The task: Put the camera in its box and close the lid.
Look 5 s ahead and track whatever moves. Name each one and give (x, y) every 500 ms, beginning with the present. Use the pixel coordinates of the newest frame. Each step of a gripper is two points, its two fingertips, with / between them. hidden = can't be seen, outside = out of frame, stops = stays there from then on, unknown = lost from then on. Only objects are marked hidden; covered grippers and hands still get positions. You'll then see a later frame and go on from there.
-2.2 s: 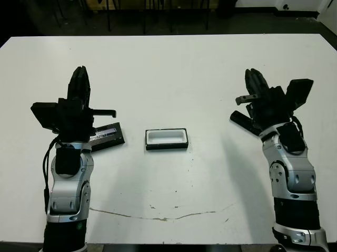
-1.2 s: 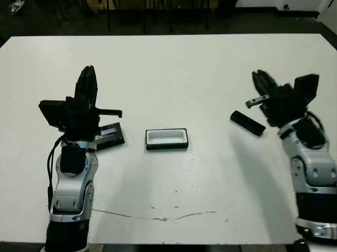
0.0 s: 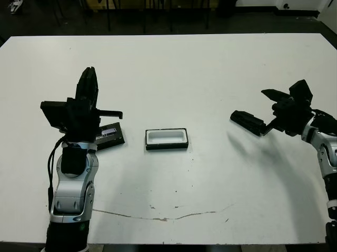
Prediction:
black stick camera: (248, 123) (248, 123) (248, 123) (248, 123) (247, 123) (241, 126) stops
right gripper: (239, 111)/(261, 91) (236, 119)/(261, 98) (233, 129)/(258, 109) (233, 133)/(255, 115) (233, 129)/(249, 117) (234, 120)/(241, 114) (237, 90)/(241, 87) (238, 102)/(245, 91) (239, 114)/(250, 95) (238, 125)/(253, 100) (231, 136)/(252, 114)

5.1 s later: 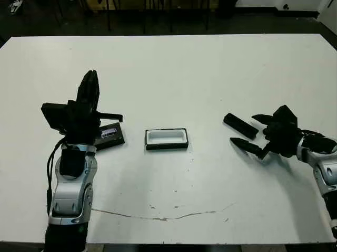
black stick camera: (241, 126) (241, 126) (234, 130) (214, 118) (194, 106) (181, 109) (174, 122) (169, 131) (168, 133) (167, 135) (167, 136)
left gripper: (90, 71)/(95, 70) (90, 74)/(95, 73) (90, 73)/(94, 73) (88, 73)/(92, 73) (86, 73)/(90, 72) (84, 73)/(88, 72) stops
right gripper: (230, 138)/(252, 117) (229, 135)/(241, 123) (227, 138)/(233, 129) (210, 126)/(213, 116) (192, 114)/(192, 103) (181, 118)/(180, 105) (174, 131)/(172, 118) (170, 139)/(168, 126) (170, 140)/(166, 128) (169, 142)/(165, 129) (168, 143)/(164, 130)

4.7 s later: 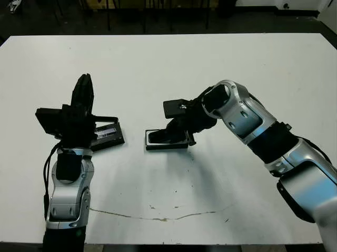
left gripper: (84, 74)/(88, 74) (83, 74)/(88, 74) (83, 74)/(87, 74) (83, 75)/(88, 74) (83, 75)/(87, 74) (83, 75)/(88, 74) (84, 75)/(88, 74) (84, 75)/(89, 75) (84, 75)/(89, 75) (70, 71)/(75, 71) (56, 68)/(62, 70)
right gripper: (168, 142)/(165, 130) (168, 143)/(164, 130) (171, 144)/(161, 121) (174, 145)/(165, 109) (179, 98)/(190, 58) (180, 106)/(186, 83) (180, 114)/(183, 107) (180, 125)/(183, 121) (181, 132)/(183, 127) (216, 97)/(220, 93) (240, 82)/(245, 80)

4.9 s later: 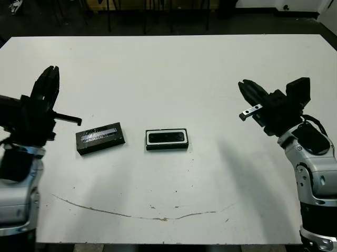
black box lid with label: (100, 139) (100, 139) (100, 139) (100, 139) (100, 139) (100, 139) (100, 139) (100, 138) (100, 139) (101, 140) (105, 112)
left gripper: (52, 66)/(57, 66) (74, 78)/(83, 85) (95, 97)/(105, 120) (93, 104)/(102, 135) (95, 109)/(103, 137) (97, 116)/(102, 144) (100, 124)/(103, 153) (97, 125)/(102, 153) (92, 131)/(100, 156) (90, 133)/(97, 150) (95, 110)/(103, 126)
right gripper: (239, 82)/(244, 80) (247, 81)/(252, 79) (246, 83)/(252, 81) (244, 87)/(249, 84) (244, 91)/(249, 89) (244, 92)/(249, 90) (244, 93)/(249, 91) (244, 93)/(249, 91) (243, 93)/(248, 91) (243, 94)/(247, 91) (241, 94)/(246, 92)

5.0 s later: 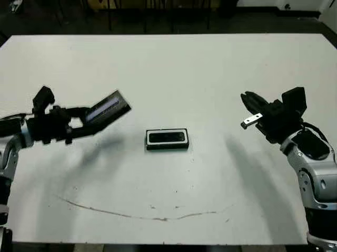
black box lid with label: (105, 112) (134, 116) (151, 125) (155, 131) (158, 133) (161, 135) (168, 136) (171, 137) (168, 138) stops
left gripper: (95, 110)/(103, 126) (123, 111)/(131, 129) (140, 118)/(146, 136) (145, 124)/(148, 142) (148, 126)/(151, 145) (151, 127)/(155, 148) (158, 128)/(163, 149) (163, 128)/(166, 150) (165, 128)/(164, 154) (165, 126)/(161, 161) (125, 127)/(126, 159)
right gripper: (241, 94)/(246, 92) (238, 96)/(243, 93) (237, 97)/(242, 95) (236, 98)/(241, 96) (236, 99)/(241, 96) (236, 99)/(241, 96) (236, 99)/(241, 96) (236, 99)/(241, 97) stops

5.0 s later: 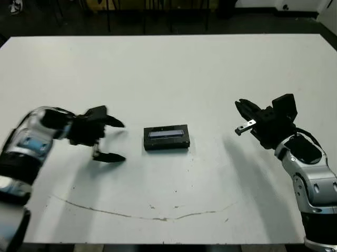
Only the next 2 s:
left gripper: (125, 127)/(126, 159) (107, 81)/(131, 110) (152, 102)/(165, 112) (170, 120)/(177, 123) (164, 118)/(168, 120)

